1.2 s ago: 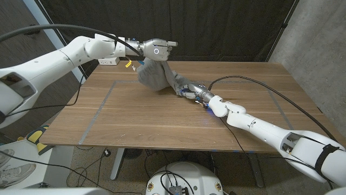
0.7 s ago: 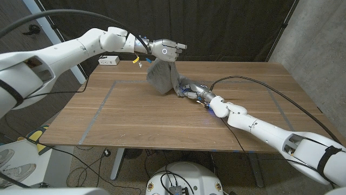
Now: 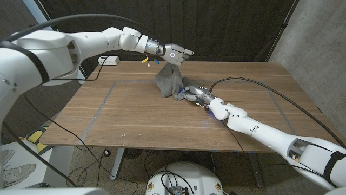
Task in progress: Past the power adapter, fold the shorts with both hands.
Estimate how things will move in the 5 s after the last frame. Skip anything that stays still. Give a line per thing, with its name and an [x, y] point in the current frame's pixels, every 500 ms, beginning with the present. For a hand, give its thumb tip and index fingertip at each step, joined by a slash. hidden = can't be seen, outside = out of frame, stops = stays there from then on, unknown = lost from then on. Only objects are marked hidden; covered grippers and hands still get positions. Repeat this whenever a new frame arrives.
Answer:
grey shorts: [172, 82] [174, 82] [175, 83] [176, 84] [177, 85] stops
left robot hand: [178, 65]/[181, 63] [184, 65]/[187, 63] [189, 66]/[193, 63] [195, 67]/[201, 63] [200, 68]/[210, 63] [203, 68]/[214, 62] [201, 67]/[212, 60] [197, 65]/[209, 56] [194, 63]/[205, 52] [185, 58]/[192, 43] [175, 54]/[179, 37]
right robot hand: [185, 96]/[181, 92] [184, 97]/[181, 92] [184, 98]/[180, 93] [183, 99]/[180, 93] [182, 99]/[179, 93] [183, 97]/[180, 91] [188, 92]/[184, 86] [192, 88]/[189, 81] [197, 84]/[195, 76] [198, 78]/[197, 72] [201, 73]/[199, 67]

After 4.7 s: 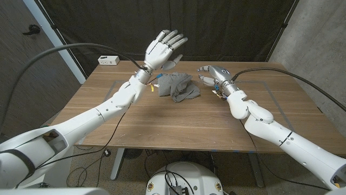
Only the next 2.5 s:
left robot hand: [182, 55]/[187, 39] [171, 53]/[173, 35] [162, 51]/[159, 34] [154, 49]/[148, 34] [148, 49]/[140, 37] [144, 51]/[137, 44]
right robot hand: [199, 76]/[197, 70] [202, 72]/[200, 66] [206, 69]/[203, 63] [210, 67]/[207, 61] [213, 67]/[210, 60] [215, 67]/[213, 61]

